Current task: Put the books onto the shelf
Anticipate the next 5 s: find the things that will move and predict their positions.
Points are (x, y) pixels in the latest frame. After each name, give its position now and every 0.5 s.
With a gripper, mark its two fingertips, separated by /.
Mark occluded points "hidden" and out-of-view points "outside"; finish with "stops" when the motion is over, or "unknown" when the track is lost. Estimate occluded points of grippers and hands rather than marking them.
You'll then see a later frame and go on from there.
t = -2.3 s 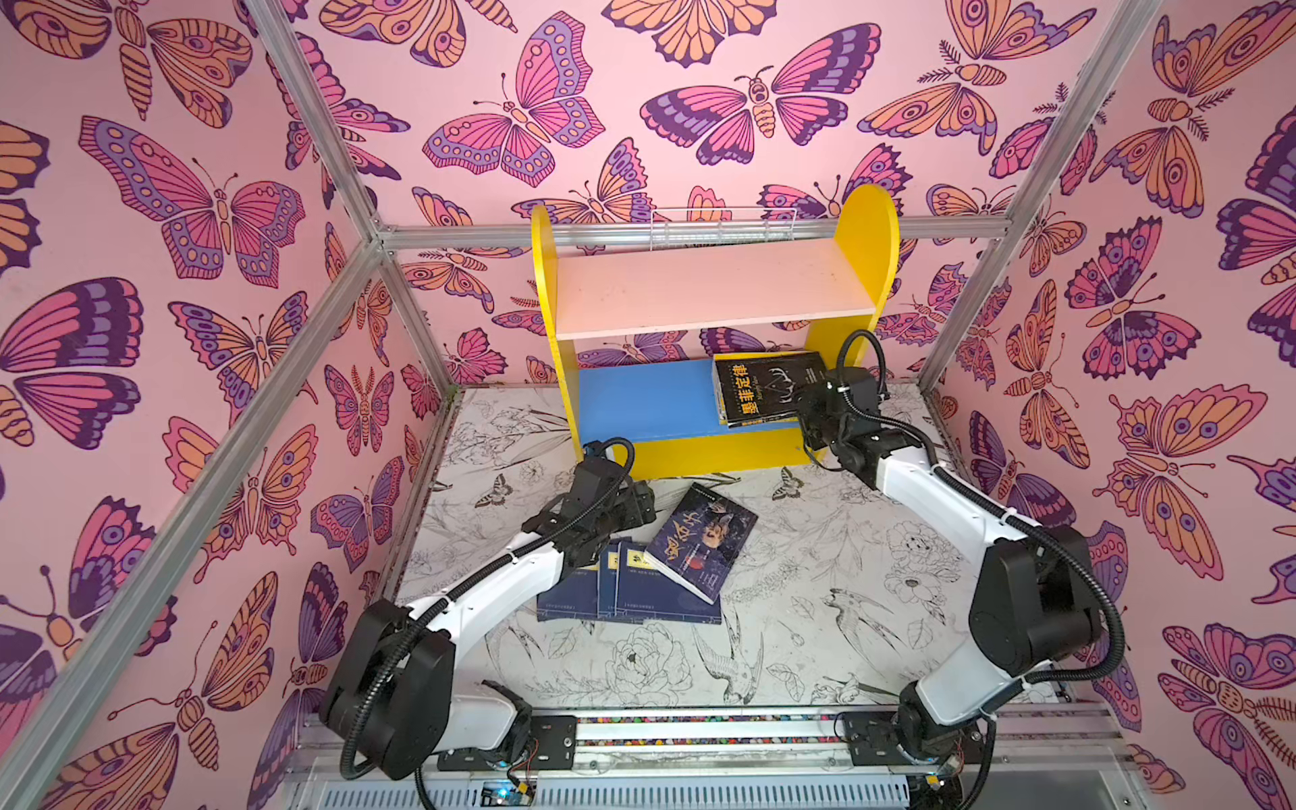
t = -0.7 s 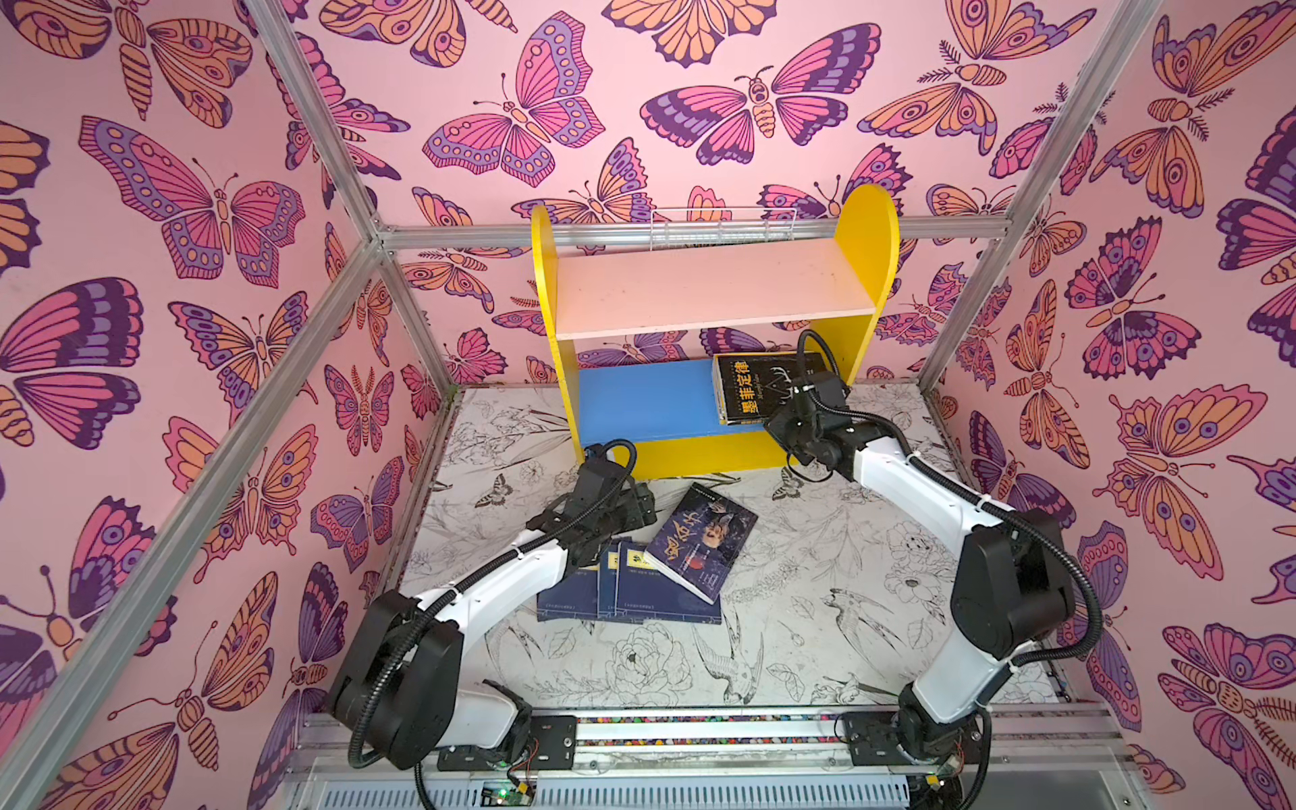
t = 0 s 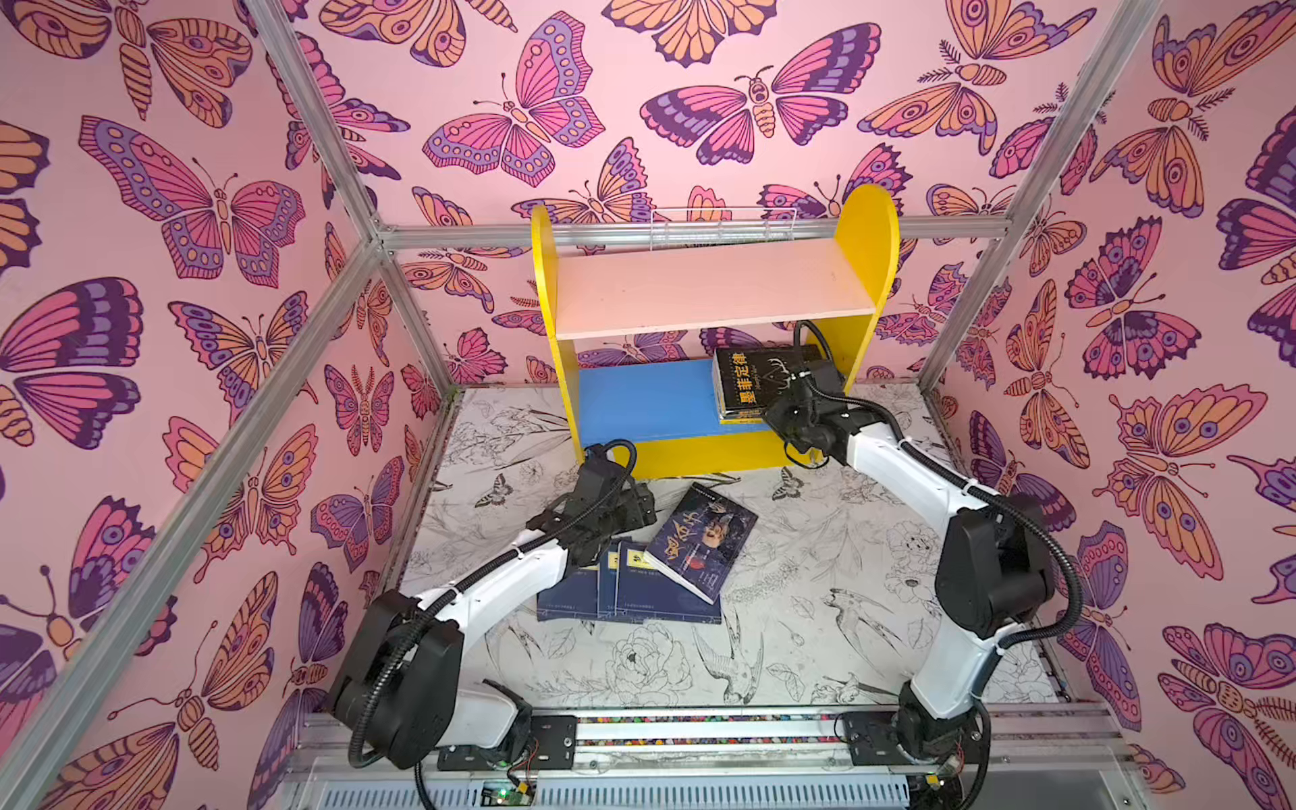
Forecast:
purple illustrated book: (701, 539) (701, 539) (701, 539) (700, 539) (697, 537) (690, 520) (691, 464) (709, 382) (753, 371) (776, 368) (770, 375)
left gripper: (648, 492)/(652, 516) (648, 492)/(652, 516) (651, 493)/(655, 518) (664, 502)/(667, 526) (673, 518)/(671, 543) (669, 512)/(667, 537) (637, 493)/(639, 515) stops
right gripper: (763, 411)/(767, 419) (761, 409)/(766, 417) (762, 424)/(768, 433) (745, 494)/(758, 509) (725, 538)/(733, 558) (714, 519)/(723, 529) (714, 471)/(725, 482) (733, 403)/(740, 418) (765, 396)/(767, 411) (780, 389)/(781, 408) (772, 386)/(776, 411)

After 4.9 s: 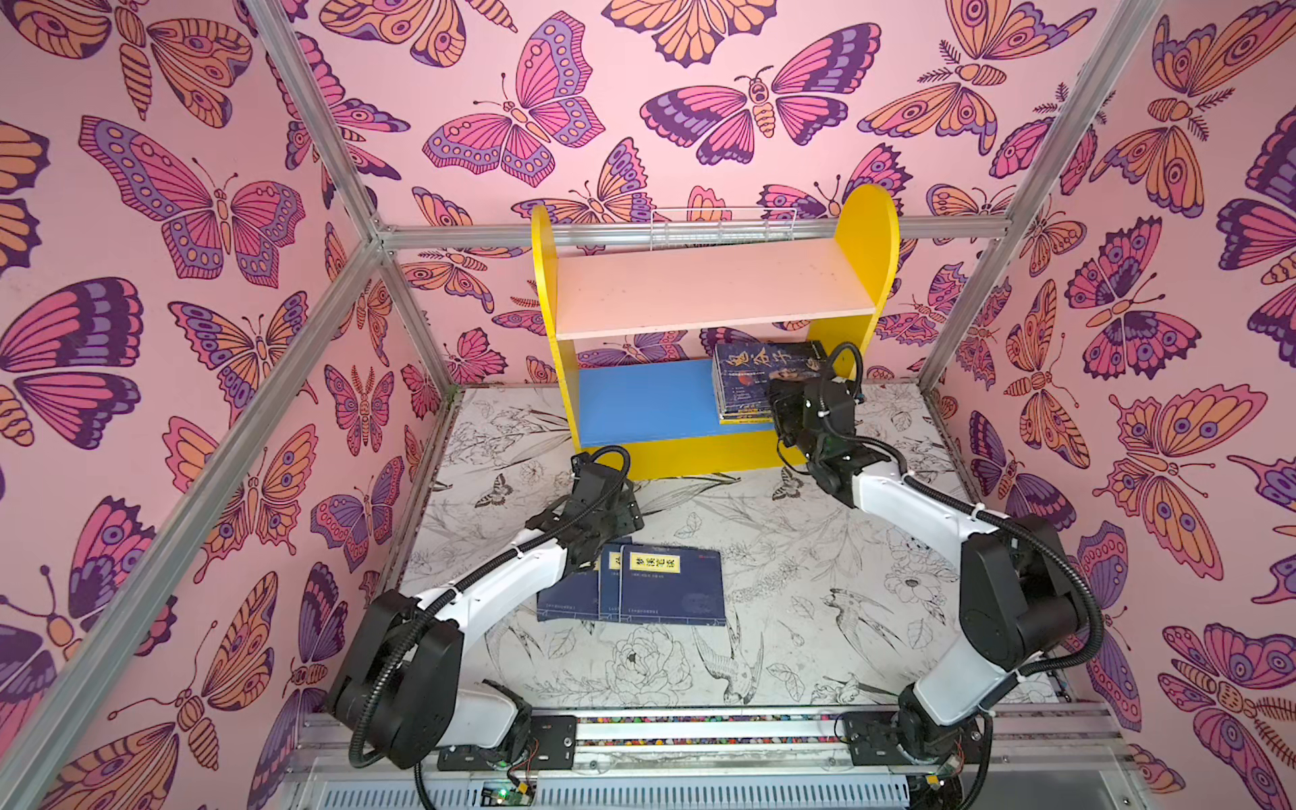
navy book with yellow label: (670, 583) (670, 583) (670, 583) (670, 583) (670, 583) (670, 583) (670, 583) (670, 583) (672, 581) (656, 561) (662, 498)
left gripper: (636, 502)/(640, 524) (636, 504)/(640, 526) (636, 504)/(640, 526) (636, 505)/(640, 529) (636, 506)/(640, 531) (636, 508)/(640, 532) (636, 513)/(640, 537) (642, 531)/(642, 557) (652, 559)/(648, 587) (648, 541)/(646, 567) (616, 522)/(616, 545)
right gripper: (772, 385)/(776, 411) (772, 393)/(776, 413) (772, 401)/(776, 415) (767, 404)/(772, 416) (763, 407)/(767, 417) (774, 407)/(778, 417) (769, 426)/(774, 438) (709, 531)/(711, 545) (707, 581)/(723, 589) (697, 547)/(707, 555) (707, 488)/(711, 502)

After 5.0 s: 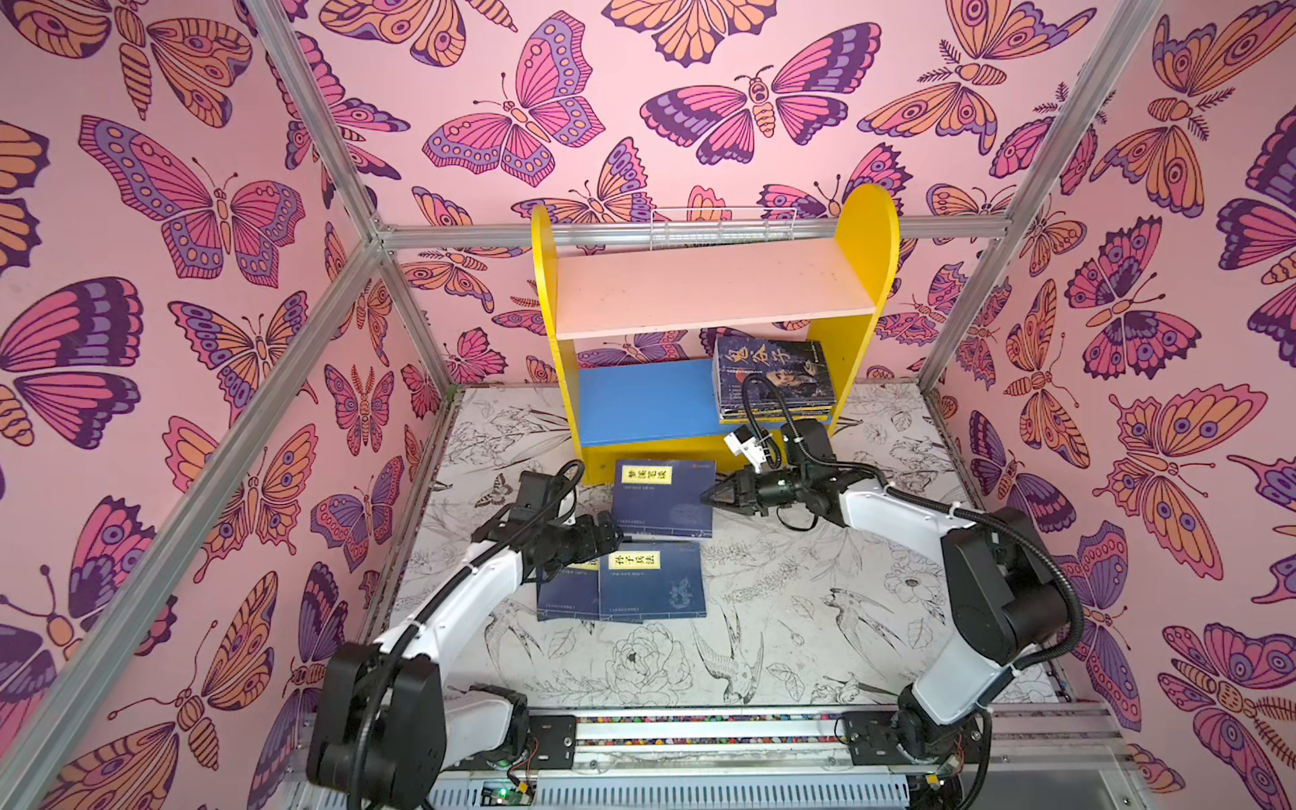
navy book with yellow label: (662, 498) (658, 469) (654, 477) (639, 460) (632, 450) (628, 447) (636, 428) (646, 402) (632, 398) stops
left gripper: (616, 522)/(616, 545) (604, 497)/(624, 514) (616, 489)/(608, 513) (606, 473)/(594, 499) (603, 466)/(591, 490) (601, 464)/(590, 488) (581, 479)/(578, 501) (550, 509)/(558, 527) (542, 526)/(550, 543) stops
right gripper: (707, 488)/(711, 502) (700, 473)/(710, 483) (695, 477)/(705, 487) (696, 475)/(708, 488) (689, 470)/(701, 484) (682, 468)/(691, 480) (685, 450)/(694, 463) (688, 423)/(698, 435) (672, 414)/(680, 424) stops

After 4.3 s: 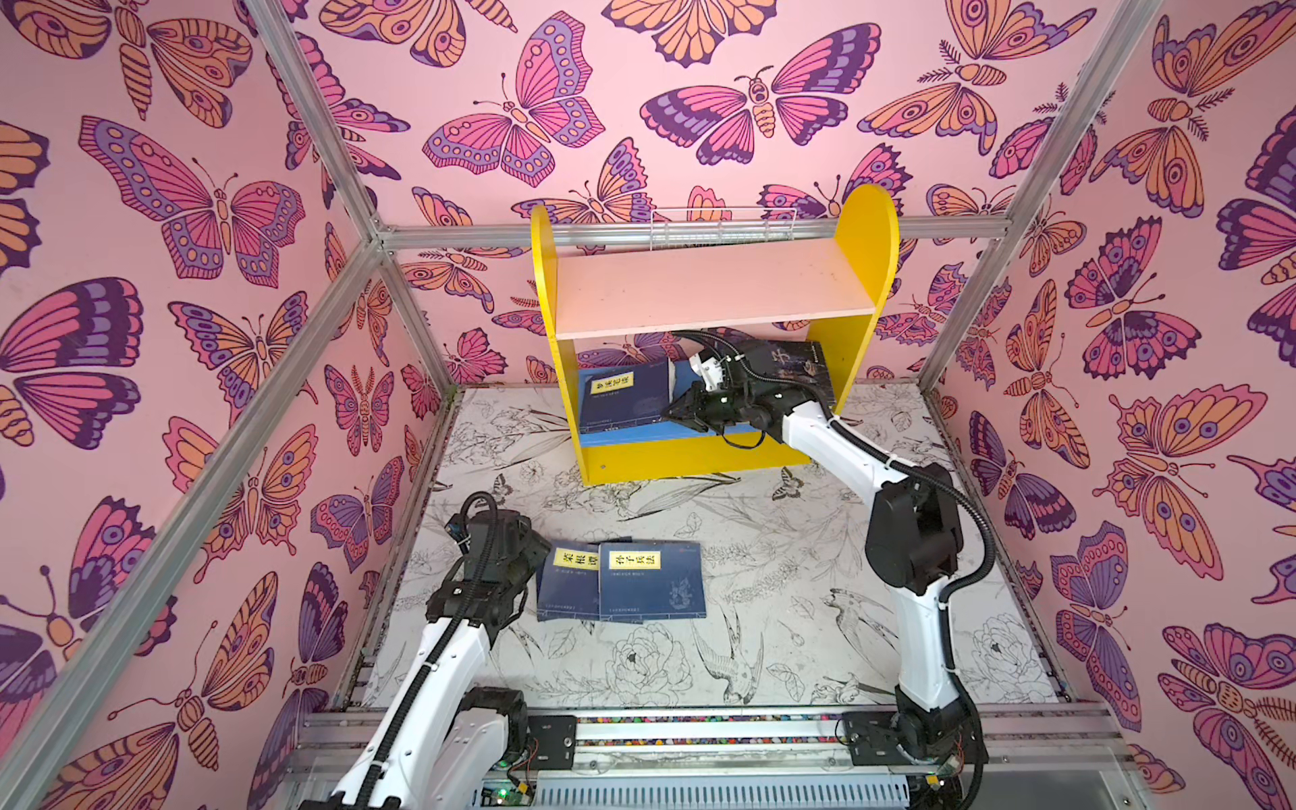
left gripper: (539, 535)/(547, 551) (540, 535)/(549, 550) (540, 535)/(550, 549) (542, 535)/(552, 549) (543, 535)/(553, 549) (544, 534)/(554, 549) (554, 524)/(565, 541) (593, 489)/(604, 506) (654, 435)/(661, 451) (715, 381)/(719, 395) (717, 378)/(721, 392)
right gripper: (662, 409)/(670, 419) (665, 410)/(672, 422) (668, 411)/(674, 425) (663, 404)/(667, 420) (654, 395)/(656, 413) (652, 394)/(654, 414) (664, 400)/(668, 422) (696, 410)/(702, 433) (759, 409)/(766, 436) (822, 407)/(830, 439) (822, 413)/(830, 442)

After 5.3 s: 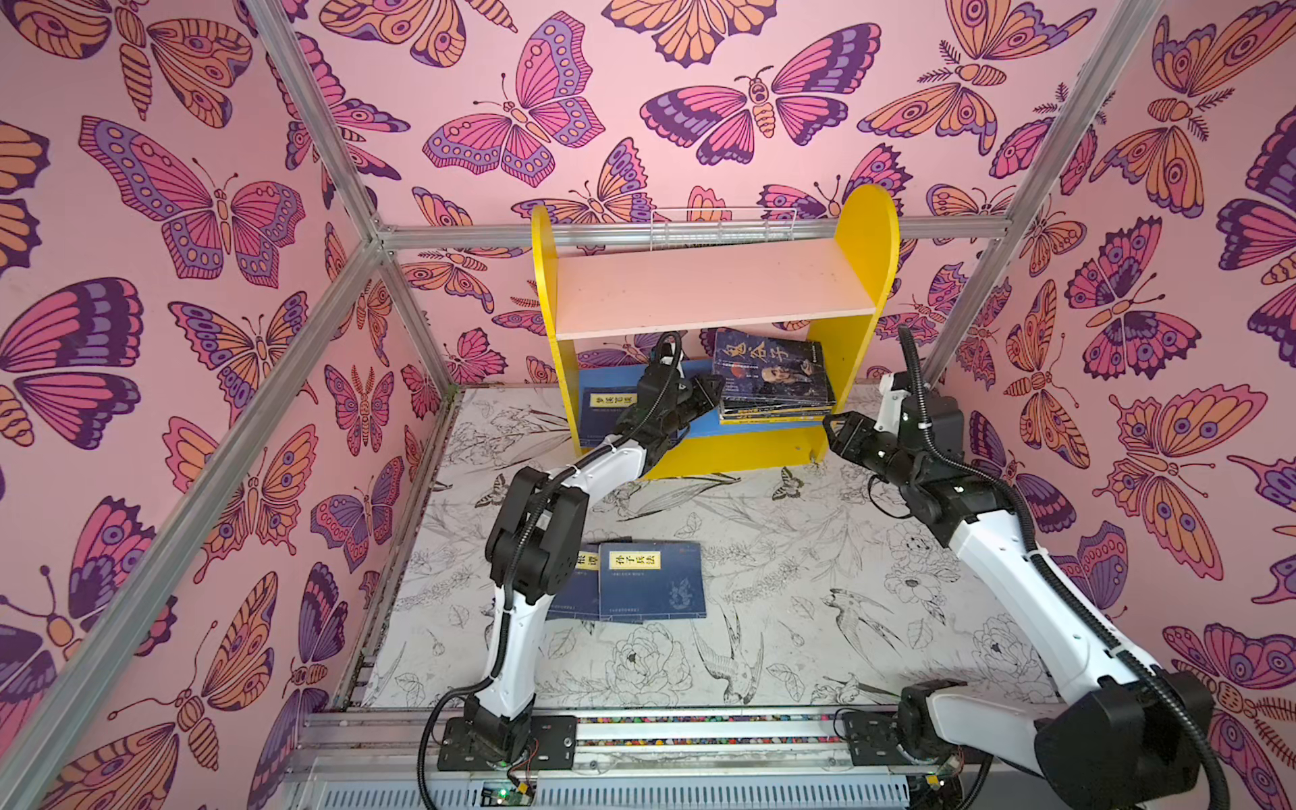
right gripper: (822, 417)/(830, 443) (820, 423)/(828, 448) (778, 433)/(786, 452) (751, 425)/(759, 439) (745, 415)/(753, 429) (741, 413)/(751, 427) (742, 411)/(752, 427) (747, 410)/(757, 426) (759, 415)/(768, 432) (770, 420)/(778, 438) (774, 422)/(782, 440)

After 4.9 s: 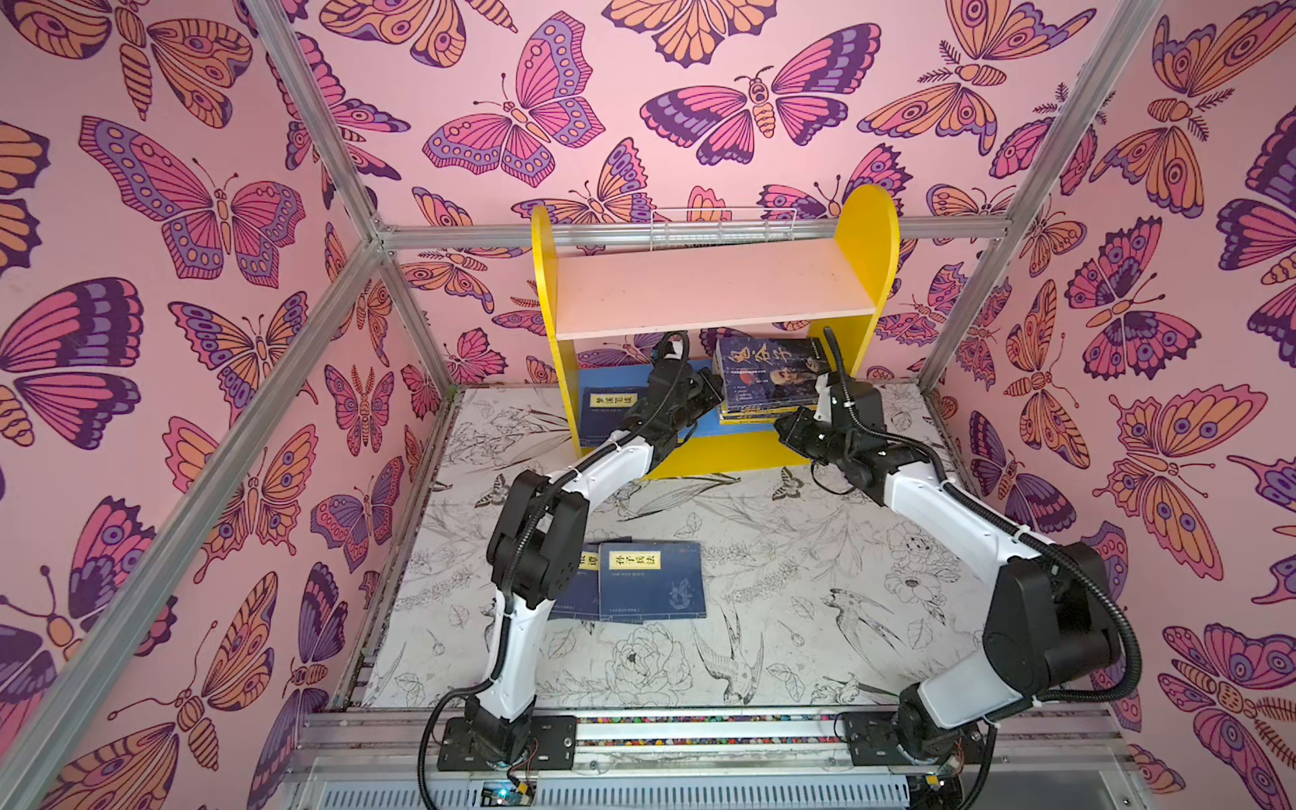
blue book with yellow label: (652, 579) (652, 579) (652, 579) (652, 579) (649, 576) (650, 547) (660, 494) (652, 490) (634, 466) (632, 459) (646, 402)
left gripper: (715, 373)/(723, 389) (699, 374)/(707, 394) (648, 469)/(647, 497) (621, 558)/(620, 588) (609, 570)/(609, 600) (601, 546)/(609, 570) (595, 504)/(620, 514) (620, 490)/(605, 516) (603, 472)/(589, 502) (595, 470)/(586, 500) (535, 524)/(543, 541)
right gripper: (774, 421)/(782, 439) (774, 425)/(782, 443) (710, 530)/(727, 550) (690, 568)/(694, 585) (672, 562)/(681, 571) (666, 526)/(678, 534) (678, 480)/(695, 490) (670, 476)/(686, 486) (695, 474)/(709, 488) (684, 468)/(696, 479) (686, 422)/(698, 436)

